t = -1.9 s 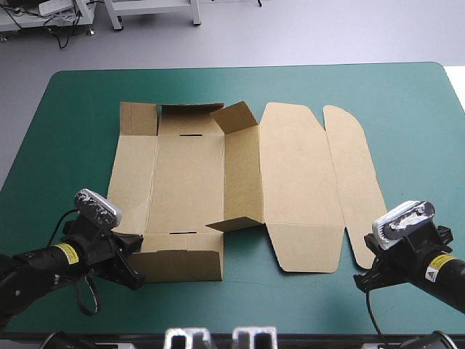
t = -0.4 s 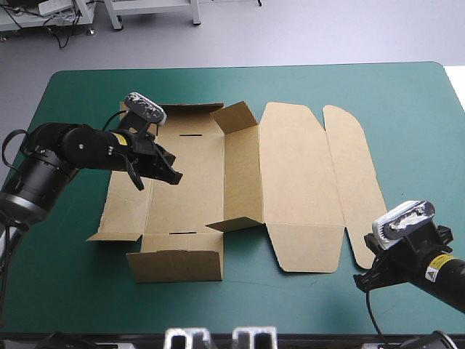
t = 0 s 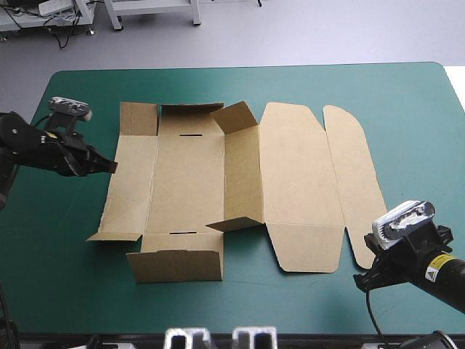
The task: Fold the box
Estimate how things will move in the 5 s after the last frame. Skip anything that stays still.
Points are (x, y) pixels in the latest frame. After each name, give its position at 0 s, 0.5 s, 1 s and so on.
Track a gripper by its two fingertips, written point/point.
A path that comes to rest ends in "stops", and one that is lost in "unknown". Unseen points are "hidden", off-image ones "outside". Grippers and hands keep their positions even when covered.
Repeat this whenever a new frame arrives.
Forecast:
brown cardboard box: (240, 188) (240, 188) (240, 188) (252, 186) (277, 182) (284, 175) (265, 151) (253, 172) (248, 205) (250, 216) (252, 217)
left gripper: (116, 164)/(113, 172) (80, 157)/(79, 165) (104, 180)/(91, 188) (134, 190)/(125, 198) (154, 191)/(150, 195) (157, 173)/(155, 176) (155, 118)/(152, 123) (173, 103)/(170, 108) (194, 114)/(192, 120) (207, 125)/(206, 130) (217, 131)/(216, 136)
right gripper: (365, 242)/(368, 236) (365, 241)/(368, 234) (365, 239)/(368, 232) (363, 237)/(366, 230) (363, 236)/(366, 230) (362, 236)/(365, 229) (361, 233)/(364, 227) (361, 233)/(364, 226) (360, 233)/(362, 227) (364, 222)/(367, 215) (371, 203)/(373, 196)

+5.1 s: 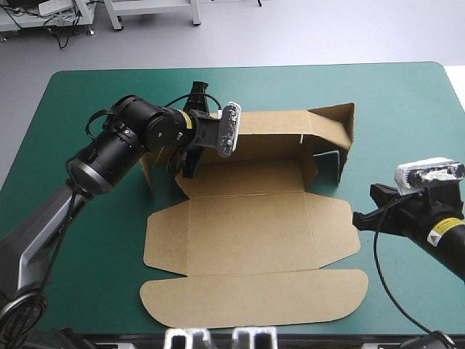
left gripper: (218, 129)/(217, 135) (210, 123)/(209, 128) (209, 123)/(209, 128) (210, 125)/(209, 130) (212, 128)/(211, 133) (216, 132)/(215, 137) (220, 136)/(219, 142) (224, 139)/(223, 144) stops
right gripper: (371, 193)/(373, 185) (350, 127)/(353, 121) (328, 85)/(331, 80) (322, 94)/(325, 89) (318, 111)/(320, 105) (315, 134)/(316, 128) (312, 157)/(313, 151) (308, 171)/(308, 166) (295, 181)/(295, 176) (290, 193)/(290, 186) (291, 193)/(290, 187)

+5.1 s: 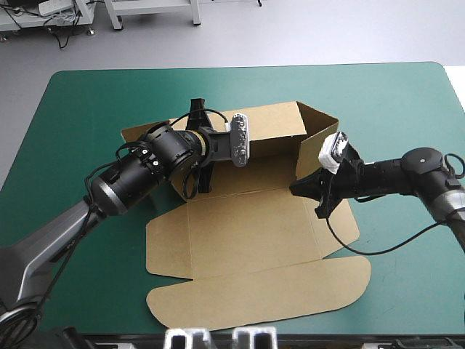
right gripper: (291, 193)/(291, 186) (307, 142)/(307, 136) (323, 92)/(323, 85) (317, 100)/(318, 94) (312, 121)/(313, 115) (309, 142)/(310, 136) (303, 157)/(307, 149) (291, 164)/(304, 152) (280, 170)/(300, 155) (279, 165)/(300, 152) (277, 160)/(301, 148)

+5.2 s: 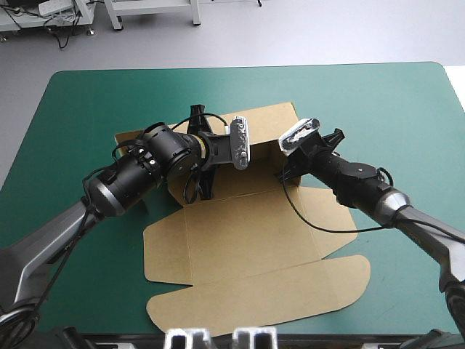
brown cardboard box: (246, 214) (256, 218) (262, 223) (265, 232) (281, 232) (300, 236) (296, 230) stops
left gripper: (226, 140)/(226, 146) (207, 129)/(215, 158) (182, 116)/(199, 164) (124, 101)/(156, 152) (85, 101)/(131, 154) (55, 114)/(109, 153) (62, 151)/(93, 173) (64, 152)/(95, 175) (65, 150)/(96, 173) (65, 148)/(96, 172) (72, 142)/(97, 168)
right gripper: (276, 158)/(301, 147) (282, 157)/(300, 148) (285, 156)/(296, 148) (286, 154)/(295, 147) (304, 147)/(311, 141) (325, 144)/(333, 139) (311, 138)/(321, 133) (302, 148)/(322, 140) (303, 149)/(323, 139) (304, 150)/(324, 139) (309, 158)/(322, 148)

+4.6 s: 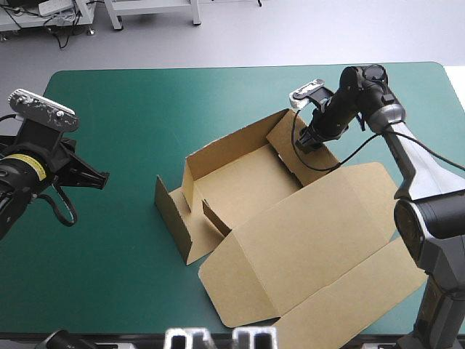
brown cardboard box: (295, 232) (294, 233) (285, 224) (286, 195) (290, 183) (302, 174) (299, 166) (297, 161) (296, 157) (275, 156) (258, 155)
left gripper: (65, 148)/(96, 172) (74, 140)/(97, 167) (75, 133)/(92, 157) (74, 120)/(87, 147) (57, 106)/(68, 134) (80, 111)/(85, 134) (131, 136)/(130, 143) (159, 123)/(158, 130) (186, 110)/(186, 116) (187, 112)/(188, 118) (182, 114)/(181, 121)
right gripper: (304, 151)/(325, 139) (310, 161)/(321, 152) (314, 157)/(324, 150) (328, 127)/(337, 122) (342, 120)/(352, 114) (369, 117)/(378, 110) (378, 110)/(387, 103) (368, 104)/(377, 98) (358, 98)/(368, 92) (329, 99)/(338, 93) (303, 100)/(313, 94)

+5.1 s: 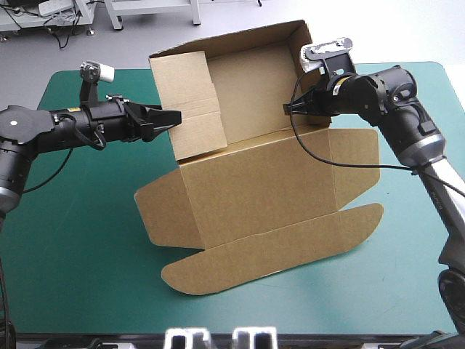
brown cardboard box: (256, 155) (250, 154) (253, 165) (257, 202) (258, 228) (257, 236) (255, 239) (254, 242) (249, 235) (246, 224) (246, 207)
left gripper: (181, 114)/(180, 121) (187, 111)/(181, 124) (186, 117)/(178, 125) (189, 140)/(182, 144) (193, 167)/(185, 170) (197, 181)/(186, 181) (203, 188)/(186, 183) (208, 194)/(185, 185) (208, 179)/(185, 169) (196, 161)/(175, 149) (172, 145)/(157, 126)
right gripper: (300, 100)/(310, 95) (297, 101)/(306, 95) (300, 110)/(310, 105) (300, 139)/(309, 135) (300, 163)/(309, 161) (297, 174)/(311, 170) (292, 180)/(315, 173) (287, 185)/(318, 176) (281, 168)/(318, 158) (283, 153)/(318, 144) (286, 144)/(319, 133)

